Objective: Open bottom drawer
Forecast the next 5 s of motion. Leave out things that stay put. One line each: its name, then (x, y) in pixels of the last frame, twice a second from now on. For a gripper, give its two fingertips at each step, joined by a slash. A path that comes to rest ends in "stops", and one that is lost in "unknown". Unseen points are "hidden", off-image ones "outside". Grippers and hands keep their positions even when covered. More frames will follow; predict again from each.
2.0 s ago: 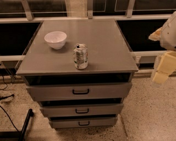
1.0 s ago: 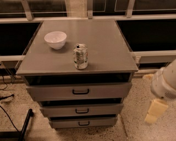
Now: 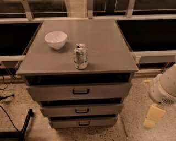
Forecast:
robot gripper with yellow fingers: (143, 81)/(146, 128) (143, 95)/(142, 138) (141, 105)/(139, 140) (138, 111)/(137, 140) (134, 116)/(133, 140) (130, 123)/(130, 140) (127, 126)/(127, 140) (124, 128)/(123, 140) (121, 127)/(120, 140) (117, 126)/(116, 140) (114, 125)/(113, 140)

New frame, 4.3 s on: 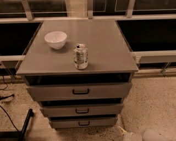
robot gripper with yellow fingers: (118, 126)/(117, 140) (115, 125)/(114, 140) (112, 125)/(111, 140) (109, 123)/(108, 140) (106, 120)/(106, 140) (104, 118)/(104, 140) (103, 117)/(102, 140) (102, 116)/(101, 140) (102, 115)/(100, 137) (101, 115)/(99, 136) (101, 116)/(99, 138)

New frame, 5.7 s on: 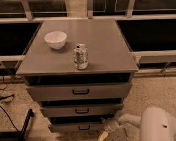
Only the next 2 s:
grey drawer with black handle: (83, 125) (83, 128) (83, 129) (83, 130) (83, 133)
robot gripper with yellow fingers: (101, 118)/(99, 140) (101, 122)/(100, 140) (102, 126)/(101, 140) (104, 128)/(103, 140) (108, 135)/(108, 140)

